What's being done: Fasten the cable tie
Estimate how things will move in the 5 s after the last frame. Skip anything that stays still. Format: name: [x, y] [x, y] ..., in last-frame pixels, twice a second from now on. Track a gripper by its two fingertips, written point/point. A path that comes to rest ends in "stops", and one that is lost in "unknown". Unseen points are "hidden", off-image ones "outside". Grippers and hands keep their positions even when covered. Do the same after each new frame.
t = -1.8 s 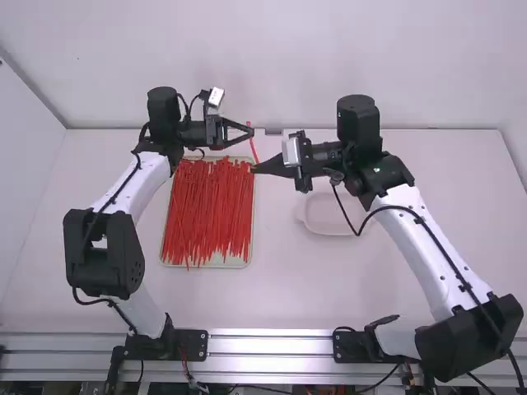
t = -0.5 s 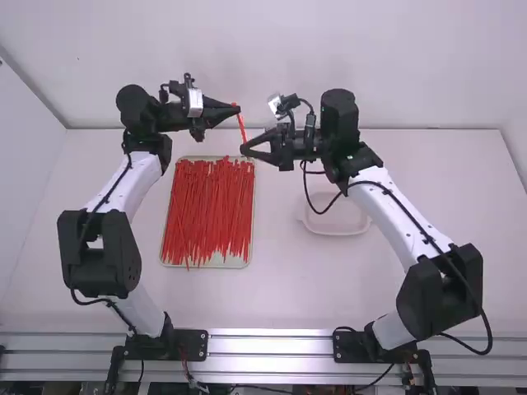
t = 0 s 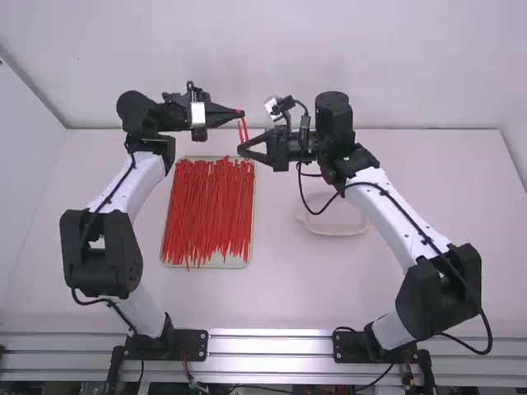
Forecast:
red cable tie: [244, 137] [242, 137] [242, 135] [241, 132] [242, 131] [244, 130] [245, 131] [245, 136] [250, 147] [252, 150] [253, 151]
robot's left gripper: [244, 113]/[244, 113] [244, 116]/[244, 116] [244, 116]/[244, 116] [244, 116]/[244, 116] [246, 120]/[246, 120] [246, 121]/[246, 121] [249, 124]/[249, 124] [249, 130]/[249, 130] [255, 141]/[255, 141] stops
robot's right gripper: [239, 148]/[239, 148] [237, 145]/[237, 145] [236, 141]/[236, 141] [236, 135]/[236, 135] [235, 131]/[235, 131] [236, 129]/[236, 129] [239, 126]/[239, 126] [240, 136]/[242, 132] [251, 129]/[255, 123] [242, 133]/[244, 128] [243, 130]/[243, 130]

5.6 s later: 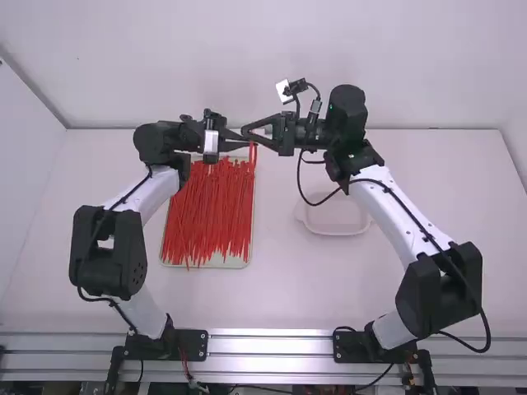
red cable tie: [253, 151] [253, 151] [253, 151] [254, 152] [254, 153] [254, 155] [254, 156] [254, 154] [254, 152] [254, 144] [253, 136]
robot's left gripper: [258, 143]/[258, 143] [258, 145]/[258, 145] [258, 148]/[258, 148] [259, 152]/[259, 152] [259, 159]/[259, 159] [259, 173]/[259, 173] [258, 188]/[258, 188] [258, 193]/[258, 193] [258, 189]/[258, 189] [258, 179]/[258, 179] [258, 165]/[258, 165]
robot's right gripper: [243, 129]/[243, 129] [243, 128]/[243, 128] [245, 126]/[245, 126] [246, 124]/[246, 124] [246, 123]/[246, 123] [246, 123]/[246, 123] [245, 124]/[245, 124] [248, 123]/[253, 115] [289, 129]/[304, 124] [247, 166]/[260, 153] [245, 161]/[252, 153]

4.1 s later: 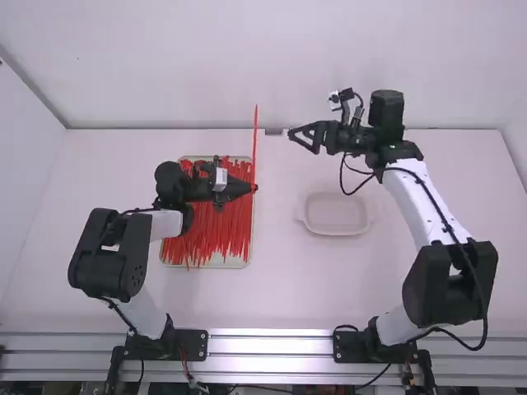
red cable tie: [254, 151] [254, 143] [253, 134] [258, 130] [285, 146] [311, 162] [331, 178] [336, 197] [338, 208] stops
robot's left gripper: [258, 187]/[258, 187] [257, 175]/[257, 175] [259, 166]/[259, 166] [259, 153]/[261, 175] [260, 160]/[262, 187] [255, 171]/[262, 194] [249, 172]/[258, 192] [249, 172]/[258, 192] [245, 171]/[257, 190] [233, 182]/[250, 198] [220, 176]/[239, 189]
robot's right gripper: [288, 134]/[302, 131] [243, 168]/[255, 154] [245, 160]/[252, 152] [249, 156]/[249, 156] [295, 151]/[295, 151] [311, 174]/[311, 174] [323, 194]/[323, 194] [321, 200]/[336, 202] [320, 195]/[341, 196] [314, 204]/[340, 204] [324, 201]/[356, 199]

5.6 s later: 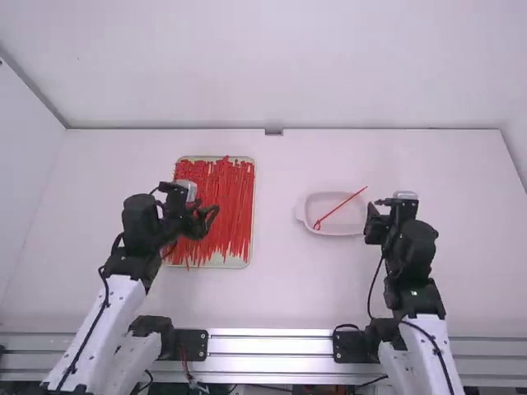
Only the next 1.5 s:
robot's left gripper: [203, 201]/[219, 208] [188, 232]/[194, 233] [179, 236]/[179, 236] [174, 228]/[174, 228]
robot's right gripper: [370, 203]/[391, 204] [370, 233]/[377, 233] [378, 228]/[378, 228] [380, 225]/[380, 225]

